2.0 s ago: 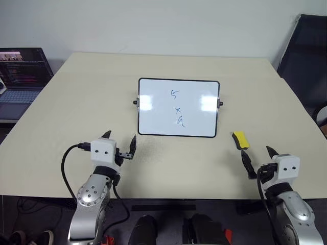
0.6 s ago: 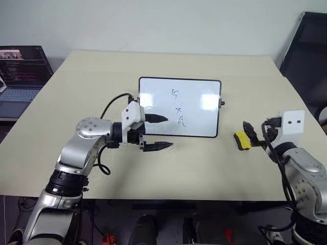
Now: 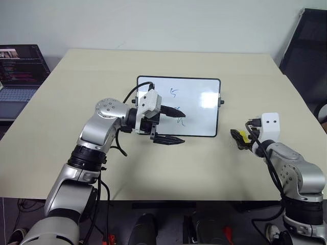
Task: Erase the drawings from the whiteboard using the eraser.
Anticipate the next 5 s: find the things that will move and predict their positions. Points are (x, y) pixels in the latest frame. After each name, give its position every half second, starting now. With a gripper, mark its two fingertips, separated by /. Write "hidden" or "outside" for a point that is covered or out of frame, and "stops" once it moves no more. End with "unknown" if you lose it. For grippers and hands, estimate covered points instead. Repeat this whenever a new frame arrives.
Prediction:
yellow and black eraser: (241, 140) (241, 140) (242, 137) (237, 127) (201, 106) (174, 93) (173, 94) (175, 100) (177, 93) (177, 93) (191, 104)
left gripper: (186, 116)/(185, 141) (184, 117)/(183, 142) (181, 116)/(183, 140) (162, 112)/(174, 131) (146, 107)/(162, 121) (144, 102)/(161, 116) (144, 103)/(160, 118) (145, 106)/(160, 120) (146, 108)/(161, 122) (145, 109)/(160, 124) (130, 112)/(147, 127)
right gripper: (230, 129)/(253, 128) (230, 134)/(250, 131) (233, 132)/(247, 130) (227, 122)/(241, 123) (190, 105)/(204, 103) (167, 94)/(178, 90) (167, 96)/(177, 91) (168, 103)/(178, 95) (171, 96)/(181, 89) (171, 96)/(181, 89) (179, 102)/(193, 99)

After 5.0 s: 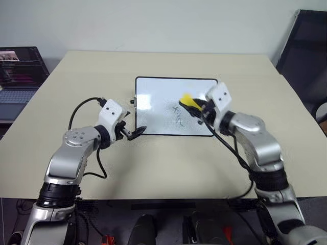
yellow and black eraser: (191, 104) (198, 128) (181, 111) (176, 105) (179, 106) (182, 107) (184, 109) (188, 104) (194, 111) (200, 141) (190, 120)
left gripper: (130, 112)/(147, 127) (133, 114)/(150, 128) (133, 116)/(148, 131) (139, 118)/(152, 135) (141, 119)/(154, 136) (143, 120)/(156, 137) (143, 121)/(156, 138) (140, 122)/(153, 139) (138, 124)/(151, 141) (139, 128)/(150, 145) (142, 128)/(153, 147)
right gripper: (179, 102)/(193, 99) (187, 126)/(201, 124) (172, 111)/(184, 106) (169, 107)/(180, 101) (172, 109)/(182, 102) (175, 111)/(185, 103) (177, 112)/(186, 104) (179, 105)/(191, 99) (182, 109)/(197, 107) (188, 140)/(202, 137) (180, 120)/(193, 115)

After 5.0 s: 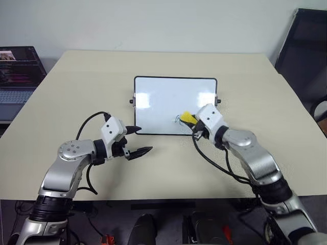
yellow and black eraser: (190, 120) (185, 113) (182, 113) (181, 120) (185, 123) (188, 112) (192, 107) (183, 125) (203, 112) (230, 129) (239, 132)
left gripper: (142, 128)/(153, 147) (143, 130)/(154, 148) (144, 131)/(155, 150) (146, 131)/(156, 150) (146, 132)/(156, 150) (148, 132)/(157, 151) (148, 132)/(158, 152) (149, 133)/(159, 153) (156, 122)/(166, 143) (185, 125)/(187, 148) (199, 127)/(199, 150)
right gripper: (180, 120)/(193, 115) (178, 114)/(189, 108) (176, 115)/(186, 109) (176, 123)/(184, 115) (180, 126)/(187, 118) (182, 116)/(188, 106) (184, 111)/(188, 101) (177, 129)/(180, 119) (194, 111)/(207, 108) (221, 126)/(234, 124) (231, 127)/(245, 126)

